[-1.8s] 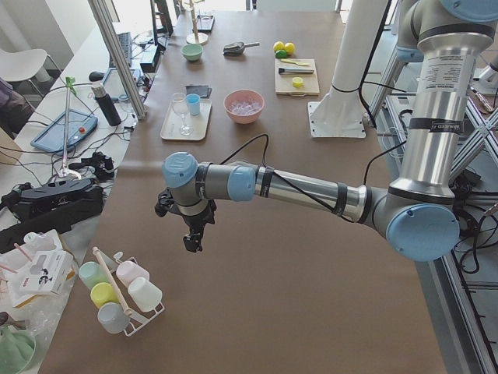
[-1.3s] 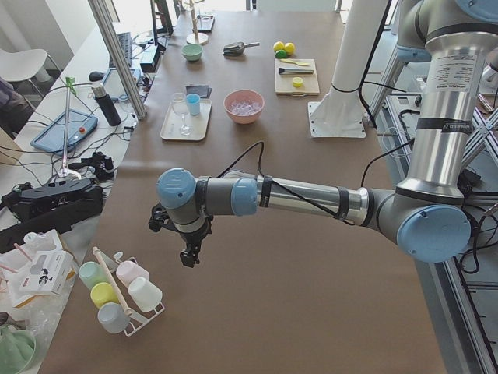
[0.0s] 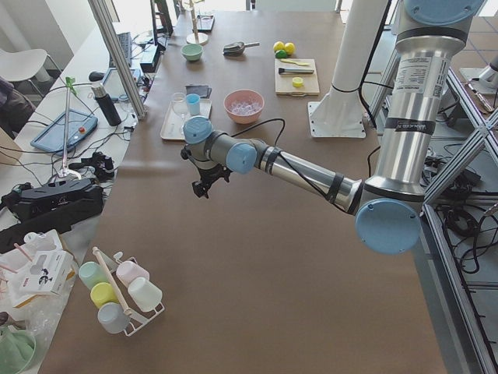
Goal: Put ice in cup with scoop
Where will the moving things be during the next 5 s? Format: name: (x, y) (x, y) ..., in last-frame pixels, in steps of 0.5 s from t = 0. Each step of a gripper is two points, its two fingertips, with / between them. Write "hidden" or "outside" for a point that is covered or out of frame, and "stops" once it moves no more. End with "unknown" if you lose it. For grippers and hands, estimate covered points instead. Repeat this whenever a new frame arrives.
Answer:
robot's left gripper: (211, 187)/(231, 175) (229, 164)/(249, 158) (235, 153)/(254, 151) (236, 140)/(254, 140) (233, 136)/(251, 136) (231, 133)/(249, 133) (236, 129)/(253, 128) stops
robot's right gripper: (254, 15)/(254, 10) (250, 24)/(252, 19) (247, 34)/(249, 28) (248, 44)/(249, 37) (251, 48)/(251, 42) (254, 51)/(254, 46) (256, 53)/(256, 48) (257, 54)/(256, 49) stops

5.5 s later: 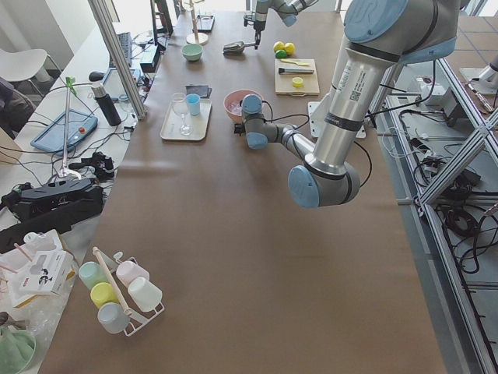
metal scoop: (237, 48) (238, 47) (239, 45) (237, 41) (236, 38) (235, 35) (231, 36) (232, 41) (236, 47) (239, 53) (243, 58)
robot's left gripper: (241, 136)/(258, 135) (242, 140)/(259, 140) (242, 140)/(259, 140) (242, 140)/(259, 139) (242, 141)/(259, 140) (244, 146)/(261, 146) stops
robot's right gripper: (257, 54)/(256, 52) (257, 53)/(257, 52) (260, 52)/(259, 50) (257, 47)/(256, 45) (256, 41)/(255, 39) (255, 39)/(254, 38) (247, 35)/(244, 33) (243, 35)/(239, 34) (242, 36)/(239, 35) (247, 37)/(243, 36) (248, 38)/(244, 37)

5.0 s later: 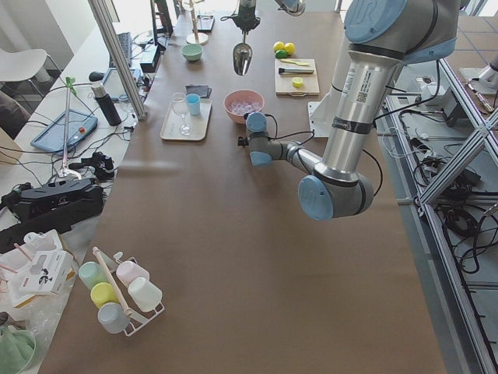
metal scoop: (243, 58) (240, 62) (240, 69) (241, 76) (241, 82) (241, 86) (241, 91) (241, 94) stops
robot's left gripper: (244, 147)/(262, 146) (244, 146)/(262, 146) (244, 144)/(261, 143) (242, 138)/(260, 136) (241, 131)/(258, 129) stops
robot's right gripper: (248, 38)/(244, 37) (245, 39)/(241, 39) (246, 45)/(241, 45) (245, 51)/(241, 51) (243, 58)/(239, 58) (246, 65)/(242, 65) (246, 71)/(242, 71) (245, 75)/(241, 75) (245, 78)/(241, 77) (246, 81)/(243, 81) (247, 83)/(243, 83)

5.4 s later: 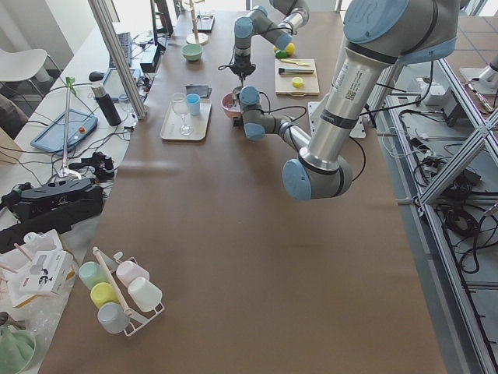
metal scoop: (240, 96) (240, 96) (240, 96) (240, 96) (239, 95) (237, 93) (234, 90) (228, 84) (222, 78) (214, 75) (205, 75)
robot's right gripper: (245, 83)/(242, 83) (246, 84)/(242, 84) (248, 86)/(244, 86) (247, 89)/(243, 88) (248, 90)/(244, 90) (247, 86)/(243, 86) (246, 83)/(242, 83) (246, 83)/(242, 82) (238, 73)/(235, 72) (227, 67)/(224, 66) (220, 68)/(217, 67)

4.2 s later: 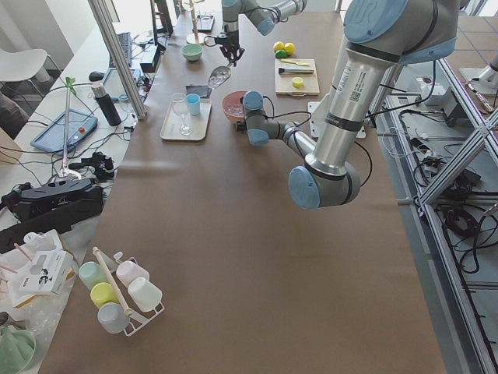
metal scoop: (220, 76) (211, 75) (201, 75) (199, 76) (201, 77) (202, 77) (201, 78) (200, 77) (199, 77) (207, 64) (217, 49)
robot's right gripper: (234, 68)/(231, 68) (224, 67)/(221, 66) (218, 68)/(215, 67) (218, 67)/(215, 66) (220, 66)/(217, 65) (219, 65)/(216, 64) (217, 64)/(214, 63) (217, 63)/(214, 62) (217, 60)/(214, 59) (225, 55)/(222, 54) (239, 42)/(237, 40)

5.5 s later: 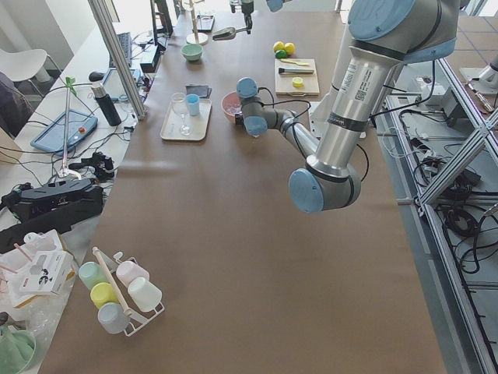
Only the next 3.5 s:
metal scoop: (226, 34) (230, 37) (234, 41) (238, 45) stops
robot's left gripper: (244, 128)/(262, 126) (244, 126)/(263, 124) (240, 143)/(259, 139) (229, 169)/(245, 155) (208, 202)/(220, 181) (197, 251)/(206, 227) (199, 246)/(208, 221) (198, 251)/(206, 226)
robot's right gripper: (250, 39)/(249, 37) (253, 41)/(253, 39) (255, 43)/(255, 42) (257, 45)/(257, 42) (261, 43)/(260, 37) (262, 27)/(261, 21) (263, 14)/(262, 8) (263, 12)/(262, 7)

